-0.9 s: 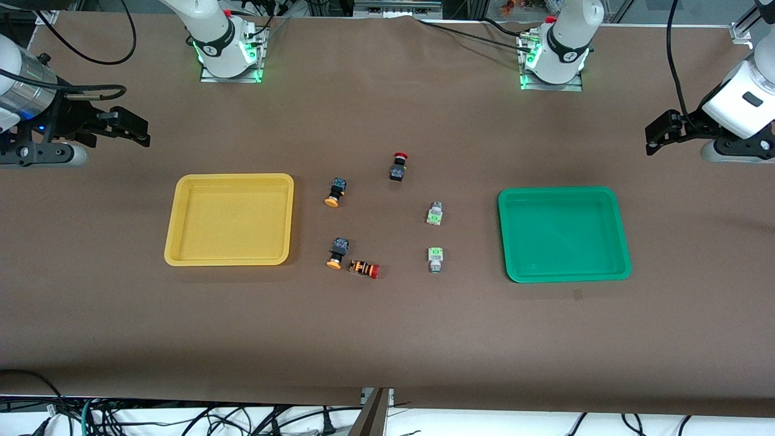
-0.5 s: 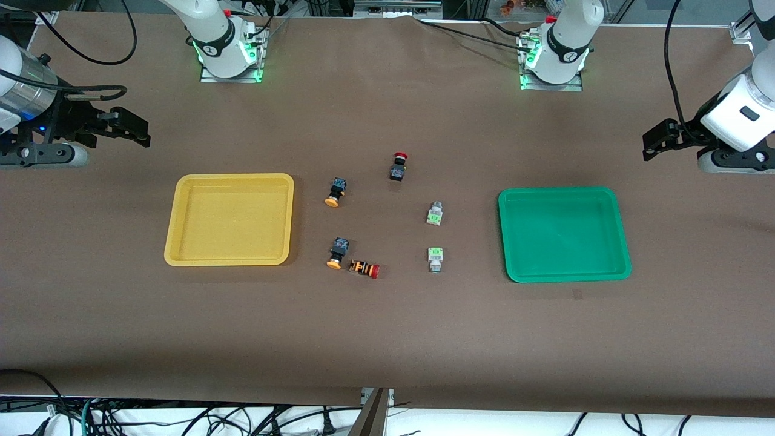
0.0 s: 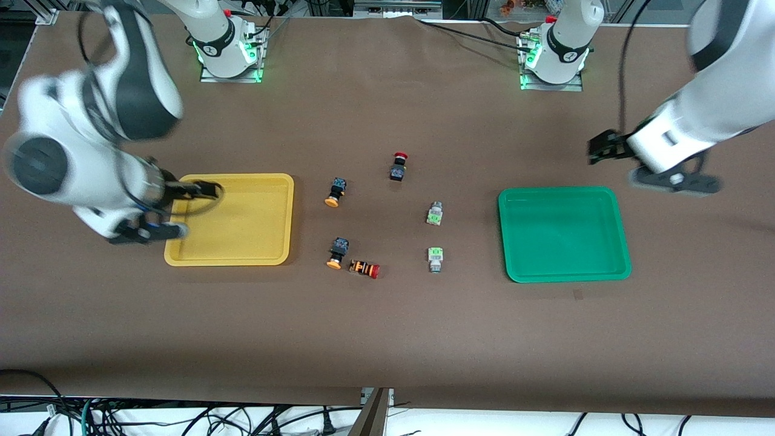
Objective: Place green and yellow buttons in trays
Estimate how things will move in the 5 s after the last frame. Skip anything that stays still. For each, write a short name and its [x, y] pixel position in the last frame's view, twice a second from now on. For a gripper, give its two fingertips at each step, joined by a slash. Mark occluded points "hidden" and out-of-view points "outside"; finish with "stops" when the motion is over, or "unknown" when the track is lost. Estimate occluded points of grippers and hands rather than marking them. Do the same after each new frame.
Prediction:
yellow button with black body: [335, 193] [335, 193] [334, 195] [333, 198] [295, 211] [227, 226] [214, 224] stops
green button with grey body: [435, 214] [435, 214] hidden hidden hidden hidden hidden [540, 231] stops
robot's left gripper: [595, 160]/[641, 166] [465, 219]/[502, 224] [416, 216]/[447, 223] [420, 212]/[440, 217] [456, 212]/[470, 214] [531, 226]/[546, 227] [521, 233]/[555, 235] [446, 239]/[481, 243] [420, 254]/[451, 260] [428, 259]/[442, 262] [501, 241]/[517, 242]
robot's right gripper: [168, 197]/[209, 194] [274, 198]/[308, 205] [318, 182]/[346, 193] [330, 184]/[347, 192] [293, 207]/[306, 211] [210, 224]/[224, 225] [210, 226]/[235, 227] [287, 235]/[314, 247] [313, 237]/[339, 251] [320, 238]/[344, 251] [328, 243]/[340, 249]

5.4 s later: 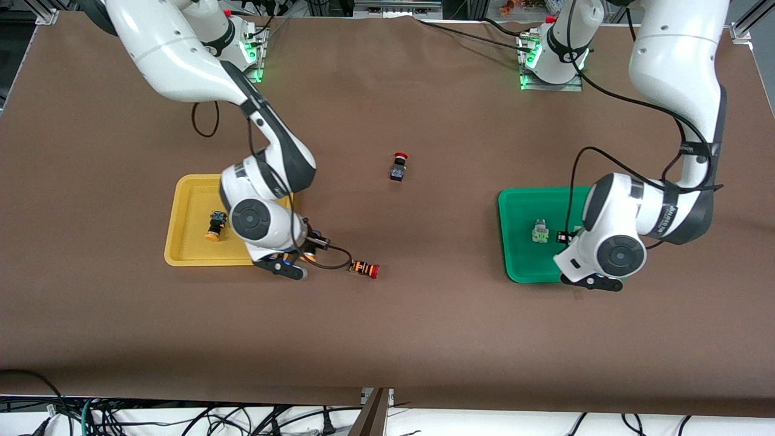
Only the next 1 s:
yellow button with black body: [311, 247] [286, 234] [261, 220]
robot's left gripper: [573, 237]/[589, 239] [562, 243]/[583, 245] [594, 232]/[638, 236]
robot's right gripper: [304, 237]/[318, 241] [244, 213]/[259, 214] [228, 211]/[254, 212]

